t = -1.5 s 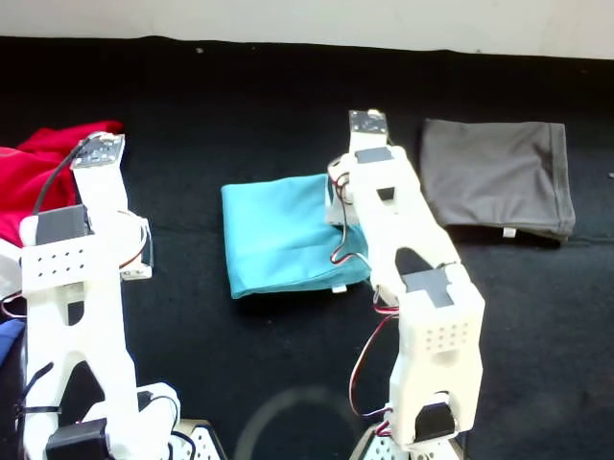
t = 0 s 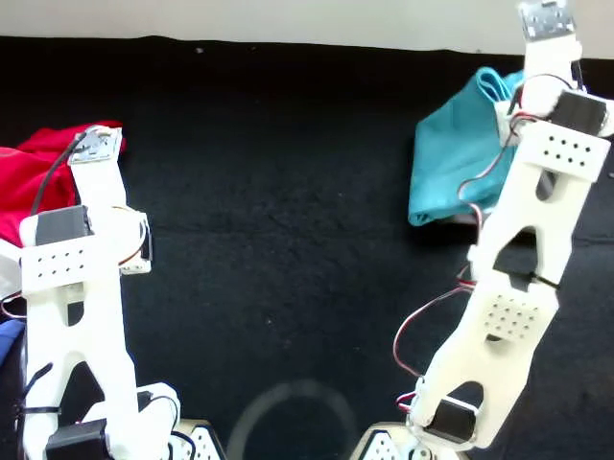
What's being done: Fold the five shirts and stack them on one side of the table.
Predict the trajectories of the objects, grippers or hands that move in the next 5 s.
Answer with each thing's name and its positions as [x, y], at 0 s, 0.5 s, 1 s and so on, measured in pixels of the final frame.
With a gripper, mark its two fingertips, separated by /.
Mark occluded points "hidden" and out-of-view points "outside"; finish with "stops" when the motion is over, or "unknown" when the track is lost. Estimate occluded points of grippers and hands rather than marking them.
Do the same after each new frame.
folded turquoise shirt: [482, 155] [490, 159] [499, 162] [502, 166] stops
left gripper: [139, 262]/[146, 257] [139, 262]/[145, 257] [138, 262]/[145, 257] [138, 262]/[145, 257] [117, 264]/[124, 259] [47, 265]/[51, 256] [24, 266]/[30, 256] [39, 260]/[52, 246] [47, 248]/[66, 233] [43, 238]/[66, 228] [40, 228]/[66, 223]
right gripper: [519, 118]/[527, 120] [537, 132]/[545, 135] [555, 147]/[562, 149] [561, 152]/[578, 156] [565, 154]/[591, 161] [575, 148]/[603, 157] [552, 167]/[580, 176] [493, 248]/[521, 251] [446, 317]/[473, 314] [434, 327]/[458, 323] [422, 337]/[442, 333]

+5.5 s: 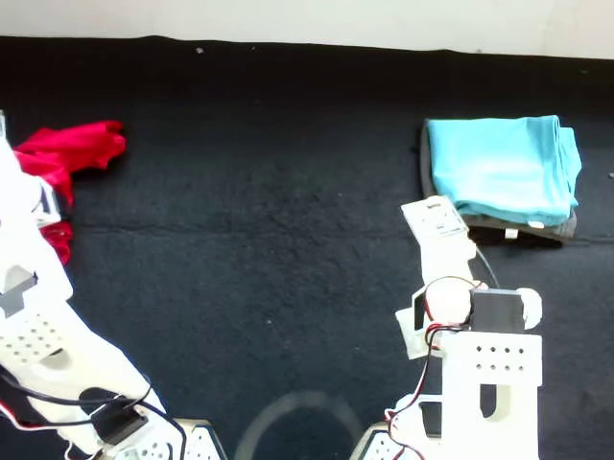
red shirt with grey print: [45, 186] [48, 187] [141, 211] [229, 233] [244, 242] [248, 243] [248, 243] [245, 247] [243, 251] [240, 255] [206, 270]
left gripper: [40, 215]/[53, 211] [47, 199]/[53, 196] [146, 206]/[151, 206] [239, 213]/[246, 215] [259, 224]/[289, 218] [248, 270]/[277, 274] [263, 297]/[285, 298] [251, 298]/[268, 298] [231, 295]/[243, 296] [211, 291]/[219, 293] [178, 292]/[184, 293]
right gripper: [422, 338]/[442, 333] [422, 339]/[442, 334] [422, 337]/[442, 332] [422, 335]/[442, 331] [422, 335]/[442, 331] [422, 333]/[442, 328] [422, 333]/[442, 328] [422, 333]/[442, 328] [422, 333]/[442, 328] [422, 333]/[442, 328] [384, 326]/[404, 318]

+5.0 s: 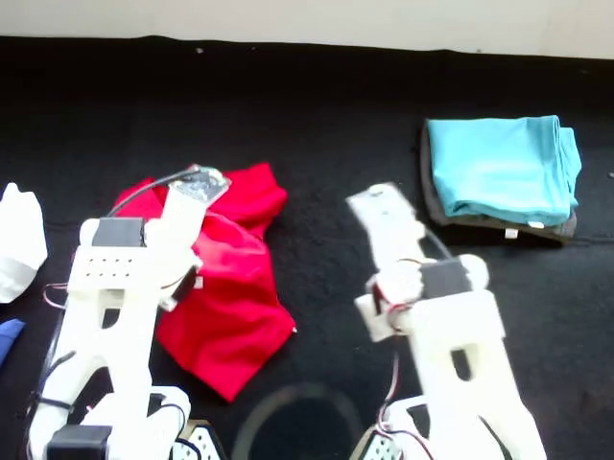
red shirt with grey print: [206, 270] [203, 268] [204, 267] [204, 267] [204, 268] [223, 260] [248, 249] [269, 238] [266, 238] [259, 243] [255, 246]
left gripper: [178, 292]/[184, 293] [176, 280]/[183, 278] [179, 273]/[184, 269] [179, 272]/[184, 267] [180, 272]/[185, 267] [190, 275]/[195, 271] [202, 278]/[208, 275] [192, 274]/[199, 273] [187, 293]/[195, 293] [188, 318]/[204, 320] [196, 327]/[221, 327]
right gripper: [384, 326]/[404, 318] [288, 344]/[305, 332] [259, 350]/[277, 336] [247, 343]/[280, 319] [253, 340]/[269, 328] [300, 305]/[309, 299] [361, 257]/[368, 254] [401, 240]/[421, 234] [400, 258]/[428, 250] [391, 269]/[420, 263] [390, 264]/[417, 261]

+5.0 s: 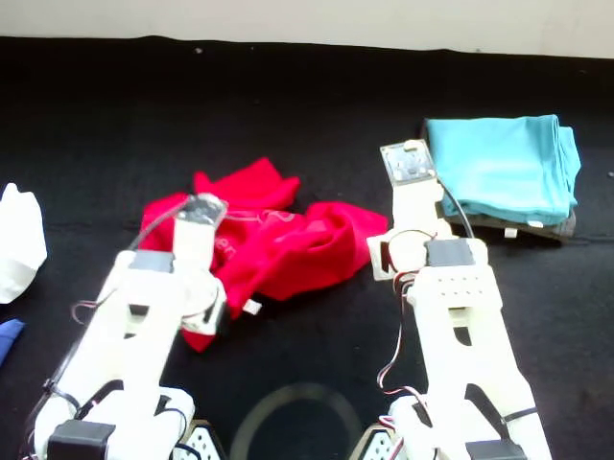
red shirt with grey print: [255, 246] [254, 246] [261, 239] [246, 234] [242, 231] [239, 218] [236, 163] [256, 182] [272, 228] [272, 251] [272, 258]
left gripper: [196, 327]/[221, 327] [202, 327]/[213, 327] [176, 274]/[182, 273] [134, 243]/[140, 241] [126, 248]/[132, 245] [120, 236]/[126, 233] [114, 169]/[120, 165] [120, 194]/[126, 191] [141, 247]/[148, 245] [159, 294]/[165, 294] [166, 313]/[172, 313]
right gripper: [390, 264]/[417, 261] [390, 264]/[417, 261] [390, 263]/[417, 261] [330, 265]/[358, 256] [325, 245]/[341, 239] [332, 207]/[339, 204] [384, 106]/[391, 103] [399, 113]/[407, 110] [385, 173]/[393, 170] [382, 287]/[390, 284] [380, 317]/[395, 312]

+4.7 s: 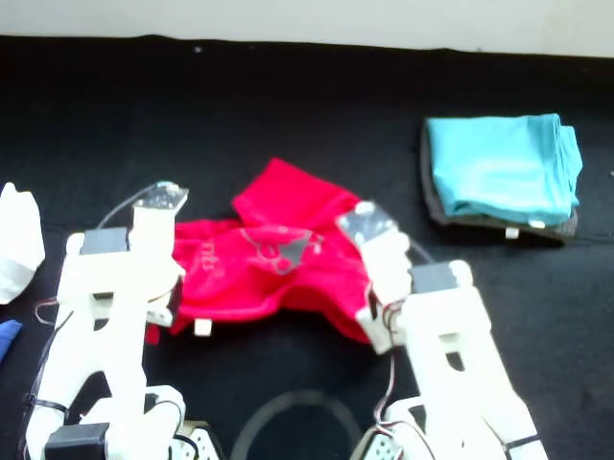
red shirt with grey print: [271, 258] [273, 259] [274, 260] [275, 258] [281, 243] [290, 210] [287, 213] stops
left gripper: [165, 312]/[172, 312] [166, 314]/[173, 314] [167, 315]/[174, 315] [167, 313]/[174, 313] [164, 293]/[171, 293] [157, 255]/[163, 253] [165, 287]/[172, 286] [165, 287]/[172, 286] [165, 287]/[172, 286] [165, 287]/[172, 286] [158, 275]/[165, 274]
right gripper: [382, 336]/[390, 333] [379, 304]/[398, 298] [373, 274]/[399, 266] [361, 246]/[379, 241] [364, 187]/[372, 185] [380, 133]/[388, 131] [385, 160]/[398, 157] [374, 199]/[397, 190] [356, 228]/[377, 216] [358, 220]/[366, 217] [379, 218]/[387, 215]

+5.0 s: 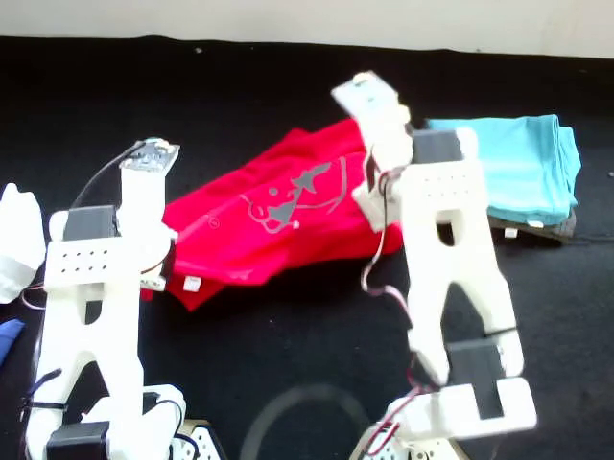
red shirt with grey print: [285, 211] [289, 222] [291, 228] [293, 232] [294, 233] [294, 234] [293, 228] [281, 208] [268, 188] [272, 192] [276, 196]
left gripper: [158, 275]/[165, 274] [164, 294]/[171, 294] [167, 302]/[174, 302] [167, 302]/[174, 302] [167, 302]/[174, 302] [167, 302]/[174, 302] [167, 301]/[174, 301] [156, 264]/[163, 263] [135, 215]/[141, 212] [107, 205]/[112, 202] [78, 195]/[83, 192]
right gripper: [379, 218]/[387, 215] [376, 292]/[383, 288] [375, 325]/[387, 317] [378, 332]/[398, 318] [369, 338]/[391, 323] [367, 334]/[381, 326] [387, 302]/[395, 299] [409, 229]/[416, 226] [428, 151]/[436, 147] [449, 127]/[459, 120] [470, 103]/[482, 93]

